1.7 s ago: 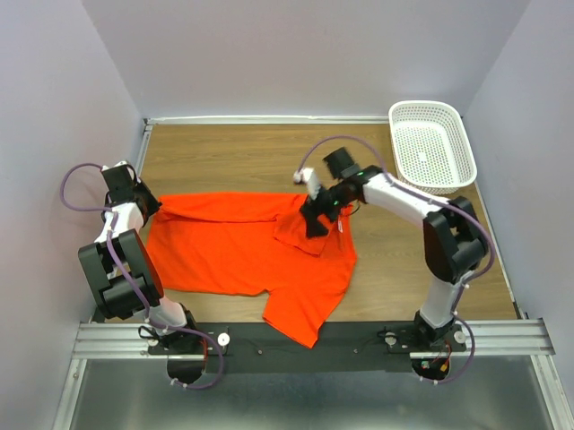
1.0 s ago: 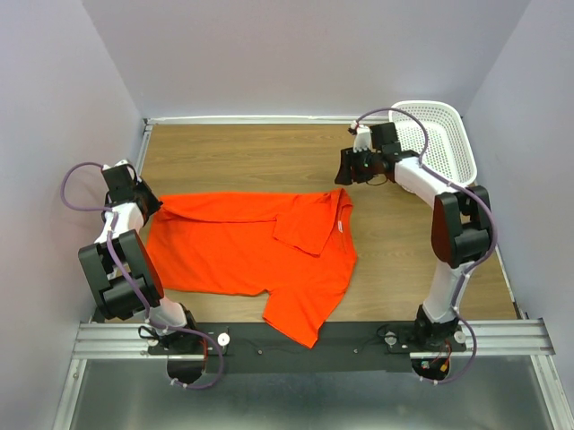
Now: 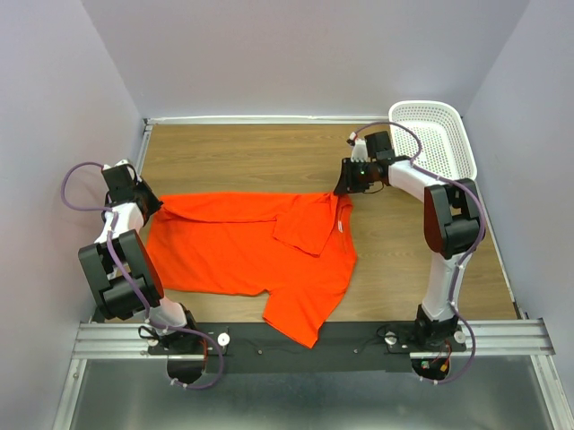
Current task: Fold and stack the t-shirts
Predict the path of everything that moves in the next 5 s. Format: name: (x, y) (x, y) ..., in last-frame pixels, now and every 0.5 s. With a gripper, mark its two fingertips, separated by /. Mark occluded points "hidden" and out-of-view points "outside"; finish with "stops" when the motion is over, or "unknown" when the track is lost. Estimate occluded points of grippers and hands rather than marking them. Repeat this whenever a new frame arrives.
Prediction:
robot's left gripper: (158, 204)/(158, 204) (156, 203)/(156, 203) (153, 208)/(153, 208) (146, 209)/(154, 205) (150, 202)/(161, 196) (155, 201)/(162, 198) (159, 205)/(165, 202) (163, 203)/(165, 202) (161, 193)/(161, 193) (160, 185)/(160, 185) (163, 187)/(165, 186)
robot's right gripper: (334, 193)/(339, 193) (344, 192)/(344, 192) (351, 190)/(351, 190) stops

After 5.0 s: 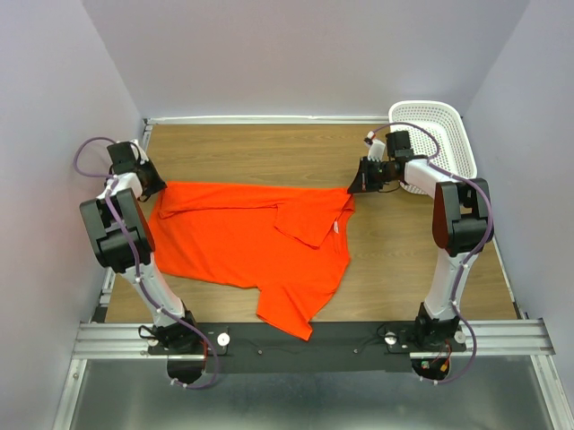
orange t-shirt: (257, 244) (257, 244) (257, 243) (255, 241) (255, 240) (253, 237) (253, 236) (253, 236) (254, 235) (265, 227) (287, 210)
robot's left gripper: (163, 187)/(165, 186) (162, 189)/(164, 188) (164, 188)/(164, 188) (159, 171)/(159, 171) (160, 172)/(160, 172) (159, 166)/(159, 166) (133, 161)/(149, 151) (135, 176)/(159, 165) (140, 175)/(164, 166) (142, 174)/(166, 165) (146, 177)/(169, 167)
robot's right gripper: (349, 191)/(349, 191) (349, 192)/(349, 192) (349, 192)/(349, 192) (349, 192)/(349, 192) (349, 192)/(349, 192) (350, 192)/(350, 192) (349, 184)/(363, 179) (348, 197)/(363, 193) (345, 193)/(352, 193) (356, 169)/(356, 169) (357, 130)/(378, 125)

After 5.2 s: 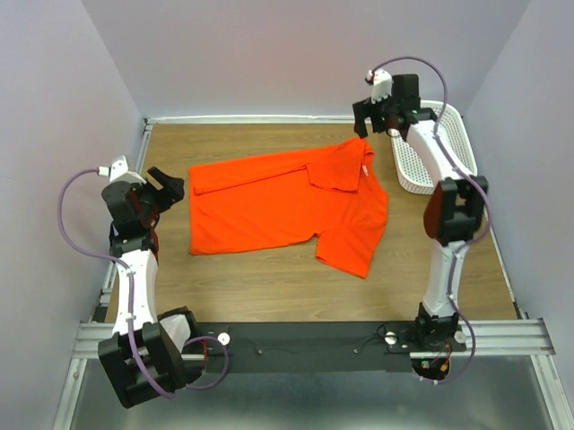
orange t-shirt: (296, 202) (296, 202) (296, 202) (296, 202) (296, 202) (296, 202) (296, 202) (292, 198) (286, 194) (285, 191) (285, 187)
robot's left gripper: (162, 190)/(181, 180) (178, 220)/(192, 206) (181, 231)/(193, 216) (182, 232)/(194, 217) (195, 246)/(205, 233) (190, 255)/(199, 242) (194, 249)/(194, 249) (194, 241)/(194, 241) (194, 240)/(194, 240) (191, 232)/(191, 232) (189, 227)/(189, 227)
robot's right gripper: (354, 131)/(377, 120) (372, 273)/(368, 243) (372, 289)/(364, 269) (365, 282)/(360, 270) (362, 274)/(361, 271) (362, 272)/(361, 271) (362, 271)/(362, 271) (357, 218)/(357, 218) (350, 191)/(350, 191) (347, 176)/(347, 176) (342, 156)/(342, 156)

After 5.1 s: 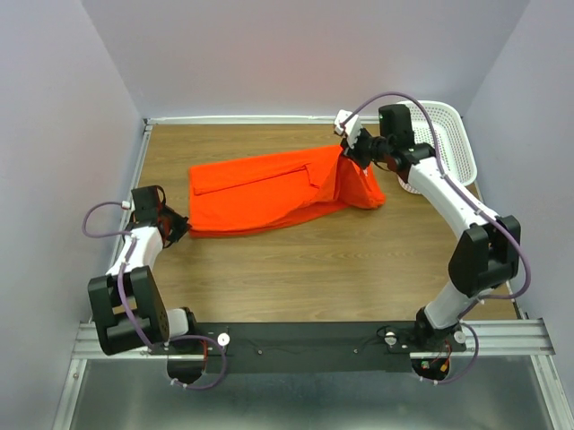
robot's left gripper: (189, 225)/(189, 225) (189, 224)/(189, 224) (189, 219)/(189, 219) (190, 214)/(190, 214) (190, 214)/(190, 214) (185, 212)/(188, 209) (168, 197)/(182, 188) (170, 195)/(185, 187) (172, 195)/(188, 188) stops
robot's right gripper: (341, 154)/(341, 154) (336, 148)/(336, 148) (335, 143)/(335, 143) (335, 145)/(335, 145) (335, 140)/(335, 140) (333, 143)/(333, 143) (332, 141)/(332, 141) (331, 139)/(331, 139) (329, 136)/(329, 136) (322, 137)/(322, 137) (314, 140)/(314, 140)

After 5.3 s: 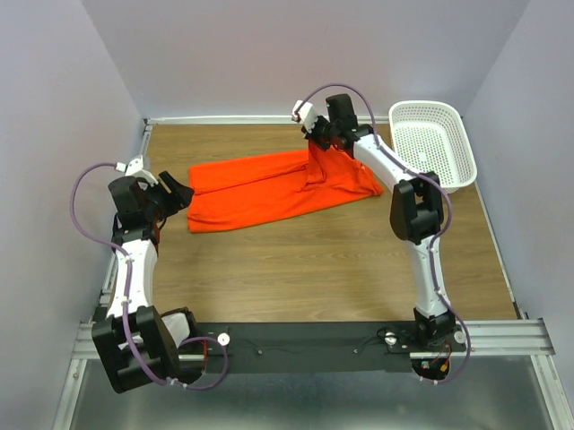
robot's right gripper: (309, 140)/(309, 140) (307, 142)/(307, 142) (303, 144)/(303, 144) (297, 145)/(297, 145) (294, 146)/(307, 125) (316, 167)/(329, 161) (310, 173)/(323, 171) (312, 172)/(323, 171) (312, 173)/(314, 173) (284, 164)/(293, 163) (289, 171)/(294, 168)

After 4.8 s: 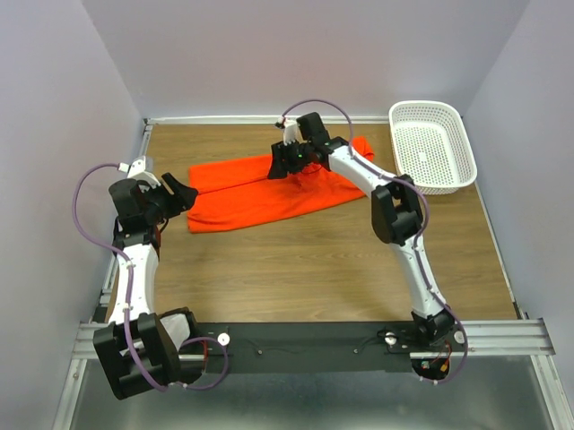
robot's left gripper: (181, 195)/(196, 190) (182, 195)/(197, 190) (183, 195)/(197, 190) (183, 195)/(197, 190) (184, 196)/(198, 190) (190, 220)/(201, 210) (194, 232)/(203, 223) (193, 235)/(200, 227) (195, 229)/(195, 229) (185, 225)/(185, 225) (185, 228)/(185, 228)
robot's right gripper: (269, 177)/(279, 172) (302, 165)/(312, 161) (296, 173)/(306, 170) (278, 171)/(286, 169) (337, 160)/(346, 153) (377, 196)/(385, 192) (376, 191)/(384, 185) (374, 187)/(382, 183) (379, 185)/(379, 185) (385, 177)/(385, 177) (374, 177)/(379, 175)

